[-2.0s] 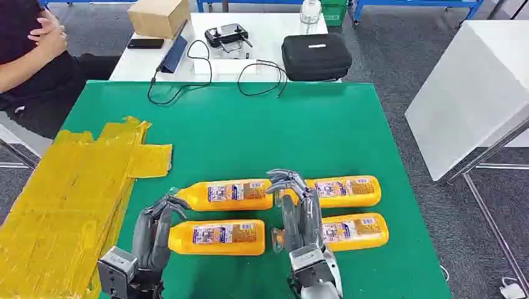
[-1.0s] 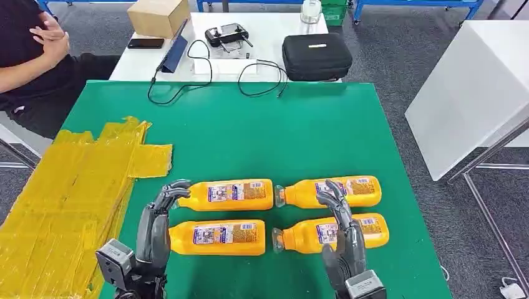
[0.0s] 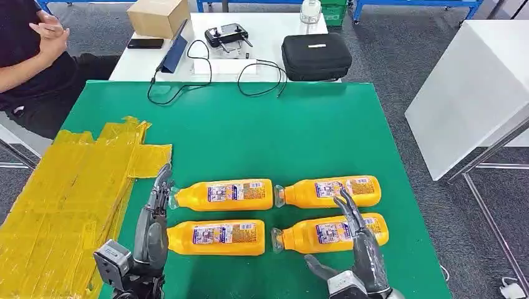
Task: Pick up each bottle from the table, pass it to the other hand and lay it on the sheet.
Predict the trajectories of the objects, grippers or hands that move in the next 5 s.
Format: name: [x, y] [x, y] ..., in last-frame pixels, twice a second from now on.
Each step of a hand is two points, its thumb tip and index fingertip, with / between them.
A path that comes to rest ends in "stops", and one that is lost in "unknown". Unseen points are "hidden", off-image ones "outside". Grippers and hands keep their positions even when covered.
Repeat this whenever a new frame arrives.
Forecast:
orange detergent bottle: [332, 234] [332, 234] [332, 234] [332, 234] [332, 234] [332, 235] [330, 239] [328, 243] [322, 217] [316, 197] [286, 169]
left robot hand: [157, 223]/[171, 171] [156, 219]/[174, 167] [151, 216]/[168, 166] [148, 213]/[166, 164] [147, 210]/[166, 163] [146, 206]/[168, 161] [147, 201]/[169, 158] [149, 196]/[170, 154] [143, 210]/[158, 164] [156, 210]/[160, 167] [184, 217]/[177, 165]
right robot hand: [307, 257]/[335, 198] [314, 265]/[327, 206] [337, 260]/[344, 207] [347, 257]/[354, 207] [346, 255]/[353, 207] [344, 255]/[349, 210] [346, 258]/[348, 218] [347, 261]/[346, 225] [335, 254]/[348, 209] [321, 242]/[342, 192] [291, 215]/[313, 170]
human hand on the left: [46, 35]/[66, 30] [46, 40]/[69, 34] [64, 53]/[79, 52] [70, 57]/[81, 58] [70, 57]/[81, 59] [72, 59]/[84, 62] [74, 64]/[87, 67] [77, 68]/[91, 71] [76, 66]/[87, 69] [71, 57]/[81, 60] [35, 28]/[54, 28]
human hand on the right: [42, 17]/[30, 25] [47, 24]/[36, 31] [65, 33]/[69, 40] [71, 34]/[82, 42] [71, 35]/[82, 42] [72, 39]/[83, 46] [72, 45]/[83, 53] [73, 52]/[83, 59] [73, 52]/[81, 60] [75, 51]/[84, 61] [55, 30]/[56, 42]

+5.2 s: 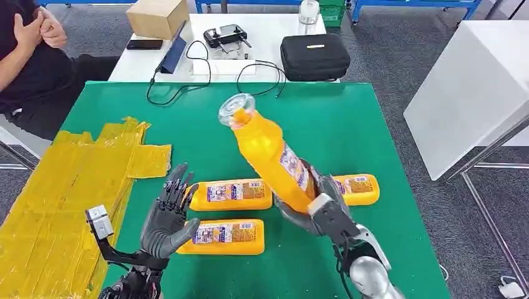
orange detergent bottle: [271, 157] [210, 166] [185, 169] [156, 189] [141, 203] [137, 207] [130, 198] [101, 205] [93, 216] [101, 215] [103, 212]
left robot hand: [197, 221]/[185, 164] [197, 219]/[179, 166] [179, 208]/[161, 161] [169, 205]/[148, 161] [164, 207]/[143, 167] [160, 210]/[142, 183] [157, 197]/[134, 173] [132, 211]/[115, 179] [120, 228]/[112, 189] [124, 232]/[116, 189] [129, 227]/[119, 178]
right robot hand: [277, 202]/[299, 160] [238, 211]/[246, 165] [210, 208]/[217, 165] [182, 221]/[191, 177] [168, 230]/[176, 185] [165, 234]/[171, 189] [181, 237]/[185, 188] [203, 240]/[209, 192] [211, 249]/[218, 205] [209, 255]/[218, 214] [206, 255]/[215, 217]
human hand on the left: [17, 15]/[41, 12] [6, 12]/[31, 6] [45, 29]/[57, 34] [56, 35]/[65, 40] [58, 36]/[67, 42] [60, 36]/[70, 42] [51, 22]/[66, 25] [45, 14]/[61, 13] [36, 9]/[52, 8] [22, 7]/[39, 7] [24, 15]/[44, 18]
human hand on the right: [45, 19]/[42, 32] [38, 16]/[31, 27] [51, 26]/[56, 41] [56, 30]/[64, 45] [58, 32]/[66, 47] [60, 34]/[68, 48] [60, 32]/[59, 51] [58, 27]/[53, 48] [52, 23]/[46, 45] [43, 19]/[37, 39] [46, 26]/[44, 42]

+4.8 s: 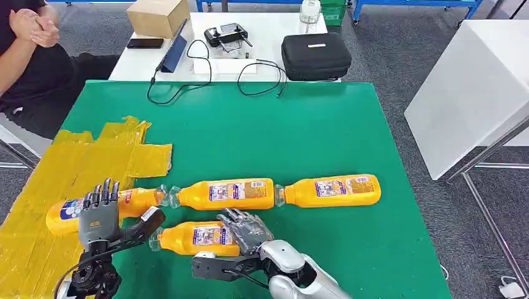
orange detergent bottle: [103, 210] [103, 215] [103, 215] [104, 215] [94, 208] [52, 170] [78, 124] [104, 78] [115, 59] stops
orange detergent bottle: [212, 238] [208, 237] [197, 230] [210, 198] [214, 176] [196, 181] [173, 194] [151, 207] [141, 213] [139, 214] [113, 206]
left robot hand: [126, 231]/[117, 183] [132, 220]/[122, 172] [106, 197]/[101, 167] [126, 209]/[119, 176] [168, 221]/[157, 176] [178, 222]/[163, 174] [167, 219]/[152, 172] [156, 216]/[141, 170] [151, 215]/[135, 176] [148, 216]/[132, 187] [131, 199]/[105, 180]
right robot hand: [207, 255]/[217, 216] [205, 254]/[212, 219] [201, 248]/[208, 214] [224, 231]/[230, 185] [226, 212]/[236, 169] [211, 213]/[218, 171] [192, 224]/[197, 181] [173, 236]/[176, 190] [164, 241]/[166, 196] [162, 243]/[163, 198] [191, 230]/[199, 183]
human hand on the left: [12, 12]/[35, 14] [41, 19]/[57, 23] [53, 39]/[66, 44] [71, 130]/[76, 142] [69, 194]/[56, 222] [37, 161]/[22, 191] [55, 122]/[51, 141] [73, 82]/[79, 90] [76, 86]/[82, 92] [68, 118]/[66, 129] outside
human hand on the right: [39, 19]/[32, 36] [58, 37]/[62, 51] [66, 44]/[68, 58] [73, 62]/[82, 68] [75, 68]/[85, 74] [73, 68]/[83, 73] [72, 62]/[83, 67] [72, 56]/[82, 60] [81, 54]/[90, 59] [96, 54]/[104, 60] outside

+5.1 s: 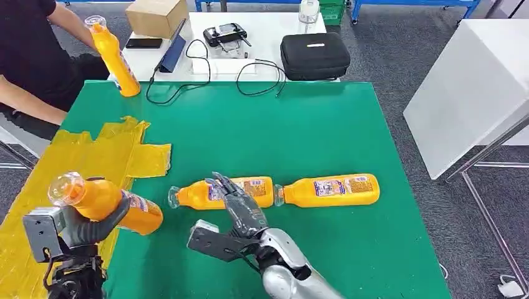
orange detergent bottle: [107, 204] [79, 209] [92, 209] [105, 208] [118, 208] [115, 208] [67, 186] [33, 147] [63, 106] [93, 64] [92, 63]
orange detergent bottle: [224, 193] [224, 193] [226, 190] [227, 187] [229, 183] [228, 184] [228, 184] [227, 185] [225, 186] [223, 188] [205, 177]
left robot hand: [128, 196]/[99, 178] [107, 223]/[96, 178] [120, 221]/[114, 176] [132, 219]/[132, 174] [145, 217]/[150, 173] [136, 199]/[134, 151] [131, 191]/[128, 140] [129, 190]/[129, 137] [127, 189]/[130, 136] [125, 188]/[131, 134] [130, 203]/[133, 152]
right robot hand: [197, 227]/[206, 180] [229, 212]/[241, 168] [231, 208]/[243, 166] [233, 203]/[246, 164] [236, 198]/[249, 161] [239, 199]/[252, 161] [239, 199]/[250, 161] [238, 200]/[246, 164] [238, 202]/[247, 171] [238, 204]/[247, 178] [227, 203]/[235, 168]
human hand on the left: outside outside outside outside [49, 115]/[55, 125] [71, 172]/[65, 193] [49, 187]/[50, 209] [31, 164]/[44, 183] [62, 124]/[75, 142] [93, 84]/[107, 102] outside

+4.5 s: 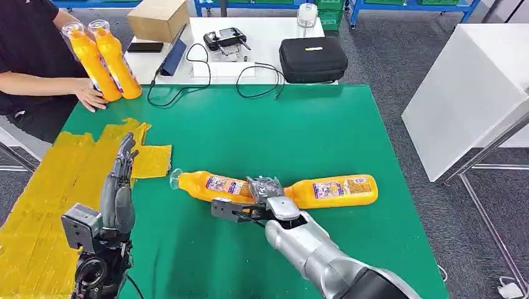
orange detergent bottle: [223, 188] [205, 177] [187, 166] [167, 173] [145, 192] [112, 219] [108, 221] [107, 222] [108, 221] [90, 201] [108, 199]
left robot hand: [125, 188]/[131, 134] [130, 203]/[133, 152] [136, 218]/[135, 171] [141, 222]/[134, 183] [145, 220]/[132, 189] [136, 224]/[134, 177] [134, 224]/[134, 178] [132, 225]/[128, 198] [135, 221]/[131, 197] [129, 200]/[103, 184] [122, 211]/[110, 180]
right robot hand: [238, 204]/[247, 178] [227, 203]/[235, 168] [216, 201]/[222, 159] [202, 208]/[206, 163] [185, 222]/[187, 176] [162, 245]/[158, 195] [160, 247]/[157, 197] [157, 249]/[155, 197] [157, 249]/[155, 197] [185, 233]/[189, 188] [198, 223]/[202, 182]

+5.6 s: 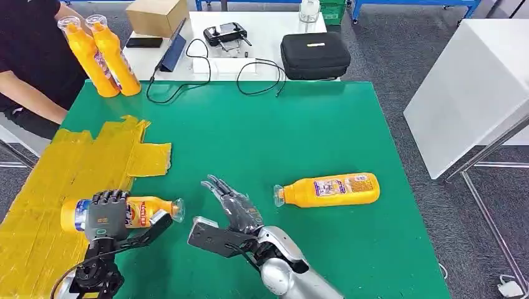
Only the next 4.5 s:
orange detergent bottle: [120, 214] [119, 211] [121, 210] [123, 209] [124, 208] [79, 165] [55, 96] [64, 66] stops
orange detergent bottle: [330, 192] [330, 192] [330, 192] [330, 192] [330, 192] [330, 192] [330, 192] [330, 192] [328, 190] [321, 183]
left robot hand: [132, 232]/[126, 192] [136, 225]/[121, 178] [113, 211]/[98, 172] [90, 197]/[75, 165] [78, 202]/[86, 170] [77, 209]/[101, 176] [75, 208]/[102, 174] [72, 205]/[100, 171] [71, 198]/[100, 167] [74, 193]/[103, 164]
right robot hand: [197, 221]/[202, 183] [198, 221]/[203, 183] [216, 227]/[225, 184] [234, 232]/[247, 185] [286, 234]/[305, 187] [331, 227]/[357, 186] [341, 210]/[368, 173] [339, 200]/[360, 164] [335, 202]/[347, 163] [331, 198]/[331, 165]
human hand on the left: outside outside outside [64, 133]/[68, 145] [78, 178]/[75, 200] [57, 174]/[58, 199] [56, 115]/[64, 131] [69, 88]/[72, 104] [67, 112]/[64, 123] outside

